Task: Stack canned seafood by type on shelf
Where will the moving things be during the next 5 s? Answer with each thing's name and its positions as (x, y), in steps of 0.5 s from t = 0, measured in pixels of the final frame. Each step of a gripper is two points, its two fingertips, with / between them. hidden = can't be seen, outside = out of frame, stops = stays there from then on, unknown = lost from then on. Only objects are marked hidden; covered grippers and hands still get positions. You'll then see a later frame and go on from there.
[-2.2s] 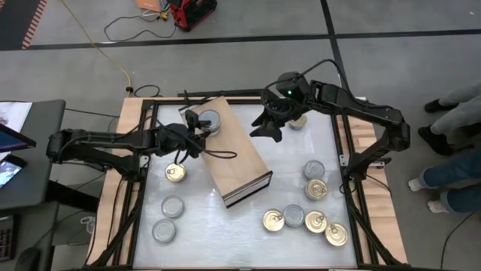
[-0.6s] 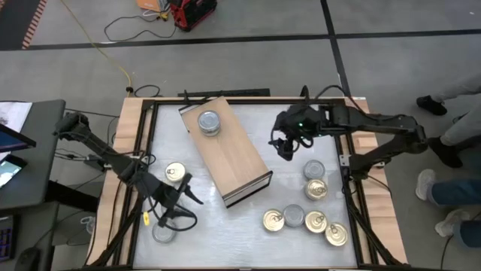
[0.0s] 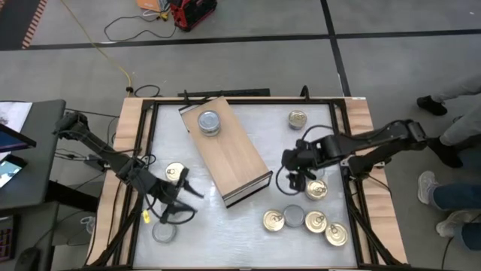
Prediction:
gold-lidded can with blue label: (298, 120) (298, 120) (298, 120) hidden hidden hidden (295, 129) (291, 142) (294, 148) (295, 147) (291, 141)
robot's left gripper: (203, 199)/(198, 211) (201, 204)/(195, 216) (204, 195)/(200, 207) (206, 186)/(203, 198) (198, 180)/(196, 193) (195, 175)/(194, 187) stops
robot's right gripper: (288, 179)/(290, 166) (291, 192)/(292, 179) (293, 170)/(297, 160) (291, 131)/(295, 122) (295, 129)/(298, 121) (295, 129)/(296, 126) (291, 144)/(291, 142) (292, 153)/(293, 151) (293, 147)/(296, 141) (297, 141)/(300, 137) (303, 138)/(303, 138)

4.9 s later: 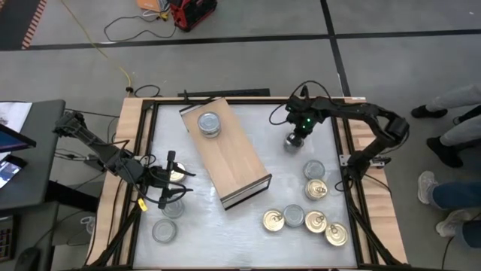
gold-lidded can with blue label: (293, 144) (286, 132) (284, 130) (285, 133) (286, 134) (280, 138) (254, 152) (237, 159) (235, 160) (237, 158) (238, 157)
robot's right gripper: (300, 138)/(300, 137) (308, 131)/(309, 131) (288, 130)/(293, 122) (284, 137)/(293, 126) (289, 141)/(293, 133) (284, 143)/(285, 132) (260, 157)/(258, 147) (244, 162)/(241, 151) (242, 168)/(236, 154) (248, 160)/(243, 144) (249, 156)/(243, 140)

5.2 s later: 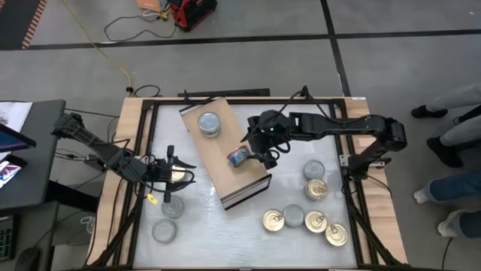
gold-lidded can with blue label: (239, 157) (240, 156) (241, 155) (243, 155) (243, 159) (242, 156) (242, 147) (226, 161) stops
robot's left gripper: (196, 168)/(196, 181) (196, 171)/(195, 183) (198, 167)/(197, 180) (197, 169)/(196, 181) (197, 169)/(196, 181) (197, 170)/(196, 182) (198, 171)/(196, 183) (196, 173)/(194, 186) (208, 169)/(209, 182) (215, 161)/(215, 174) (218, 163)/(216, 176)
robot's right gripper: (246, 158)/(241, 142) (244, 161)/(238, 143) (238, 161)/(231, 143) (241, 162)/(233, 146) (237, 172)/(228, 156) (242, 151)/(245, 135) (248, 125)/(254, 111) (247, 122)/(253, 108) (242, 158)/(244, 142) (234, 160)/(235, 144) (233, 166)/(232, 150)

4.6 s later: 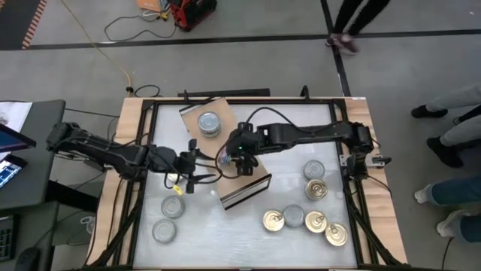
robot's left gripper: (216, 161)/(216, 174) (218, 162)/(216, 176) (218, 165)/(216, 178) (218, 167)/(216, 181) (223, 168)/(220, 181) (217, 166)/(216, 180) (215, 151)/(217, 164) (221, 144)/(223, 157) (226, 148)/(227, 161) stops
robot's right gripper: (233, 160)/(234, 144) (234, 168)/(232, 152) (238, 167)/(234, 151) (237, 166)/(230, 150) (245, 159)/(243, 143) (234, 154)/(233, 139) (231, 161)/(230, 147) (231, 166)/(229, 152) (233, 165)/(232, 151) (233, 167)/(232, 152) (237, 157)/(238, 142)

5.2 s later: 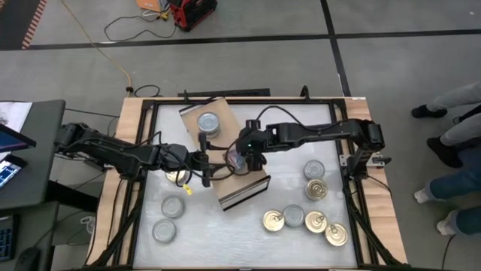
robot's left gripper: (228, 150)/(229, 163) (229, 148)/(230, 162) (229, 142)/(231, 155) (230, 142)/(231, 155) (230, 144)/(231, 157) (226, 148)/(226, 161) (222, 152)/(223, 166) (215, 149)/(218, 162) (204, 151)/(205, 165) (203, 159)/(202, 173) (202, 170)/(199, 183)
robot's right gripper: (243, 154)/(243, 140) (236, 160)/(234, 146) (238, 163)/(236, 150) (240, 160)/(237, 147) (247, 156)/(246, 142) (251, 155)/(251, 140) (246, 166)/(248, 147) (235, 164)/(246, 147) (230, 165)/(242, 150) (232, 165)/(237, 156) (231, 164)/(234, 155)

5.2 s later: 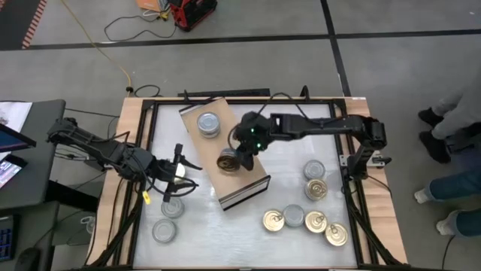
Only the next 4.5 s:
gold-lidded can with blue label: (176, 172) (176, 172) (176, 172) (176, 172) (176, 172) (178, 178) (182, 191) (187, 205) (191, 226) (193, 236)
robot's left gripper: (202, 171)/(199, 184) (203, 167)/(201, 181) (203, 161)/(202, 176) (197, 168)/(195, 183) (184, 174)/(184, 186) (180, 174)/(182, 183) (181, 183)/(181, 184) (179, 187)/(179, 187) (189, 189)/(189, 191) (192, 221)/(188, 233)
robot's right gripper: (232, 162)/(234, 154) (235, 158)/(238, 151) (237, 150)/(240, 143) (245, 152)/(248, 141) (248, 158)/(253, 142) (249, 166)/(253, 150) (249, 166)/(253, 150) (249, 166)/(253, 150) (248, 160)/(252, 145) (245, 158)/(250, 143)

